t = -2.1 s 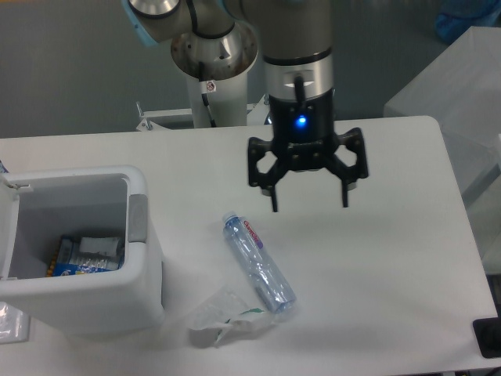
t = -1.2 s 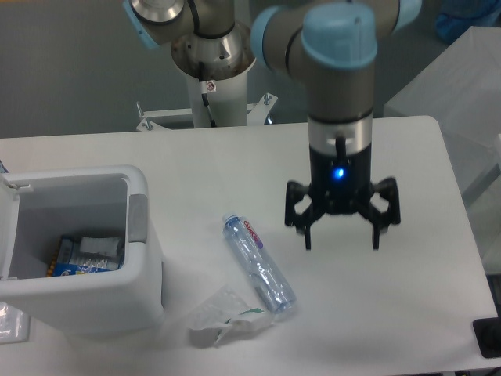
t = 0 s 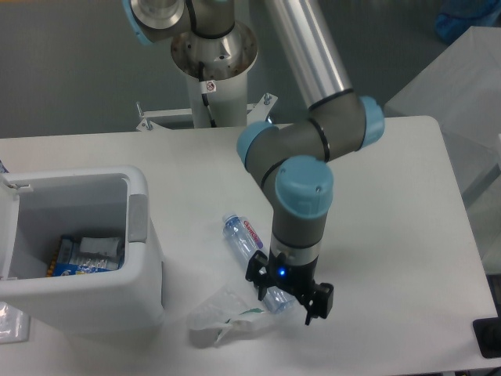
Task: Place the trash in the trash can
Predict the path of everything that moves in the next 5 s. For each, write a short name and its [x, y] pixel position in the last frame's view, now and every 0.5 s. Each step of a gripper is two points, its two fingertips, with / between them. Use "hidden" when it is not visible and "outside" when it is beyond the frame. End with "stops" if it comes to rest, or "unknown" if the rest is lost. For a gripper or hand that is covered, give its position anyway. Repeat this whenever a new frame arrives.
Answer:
crumpled white plastic wrapper: [228, 317] [228, 317] [226, 321] [224, 328] [226, 334] [232, 346] [236, 367] [165, 329] [85, 283] [60, 242] [66, 253]
gripper: [310, 320]/[266, 298] [281, 331]/[243, 304] [270, 336]/[234, 309] [257, 329]/[244, 321] [254, 327]/[245, 322] [261, 326]/[253, 321] [252, 363]/[240, 360] [215, 324]/[200, 323] [126, 256]/[108, 252] [94, 215]/[77, 210] [106, 217]/[57, 201]

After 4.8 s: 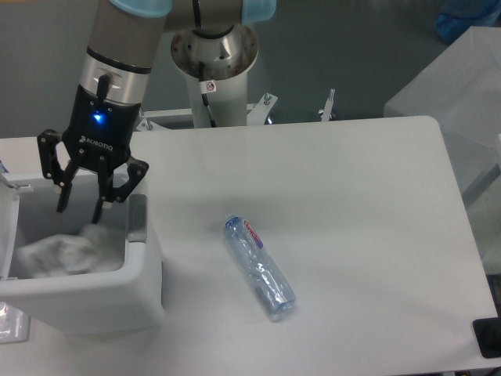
gripper: [92, 219]/[67, 211] [122, 206]/[64, 188] [276, 205]/[216, 203] [329, 238]/[283, 250] [327, 279]/[287, 292] [317, 296]/[277, 309] [308, 300]/[268, 311] [304, 300]/[265, 311] [301, 300]/[262, 312] [300, 301]/[262, 312] [297, 302]/[264, 311]

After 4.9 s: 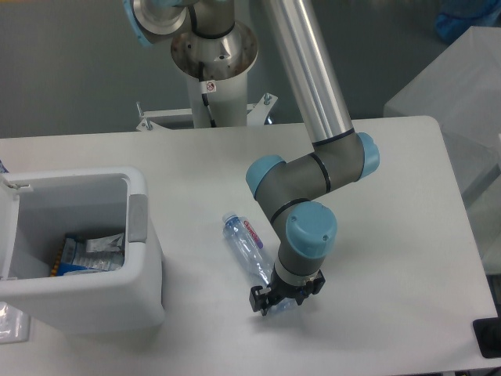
clear plastic bottle: [260, 266] [259, 265] [259, 264] [257, 261] [264, 259] [283, 260] [300, 264] [250, 238] [174, 215] [114, 221] [87, 236]
gripper: [297, 302]/[264, 312] [295, 302]/[265, 311] [293, 302]/[267, 310] [293, 302]/[266, 310] [292, 300]/[267, 307] [326, 300]/[296, 309] [355, 301]/[320, 313] [311, 273]/[268, 281] [215, 249]/[164, 247] [135, 252]/[82, 245] [108, 270]/[57, 262]

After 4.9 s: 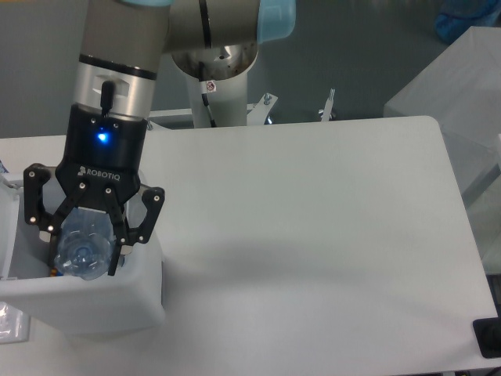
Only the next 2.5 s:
clear plastic bottle: [87, 234] [87, 248] [88, 253] [86, 241] [81, 241] [78, 241]
gripper: [108, 269]/[57, 261] [113, 283]/[60, 275] [112, 283]/[57, 275] [115, 276]/[58, 267] [134, 264]/[65, 253] [276, 262]/[208, 264]

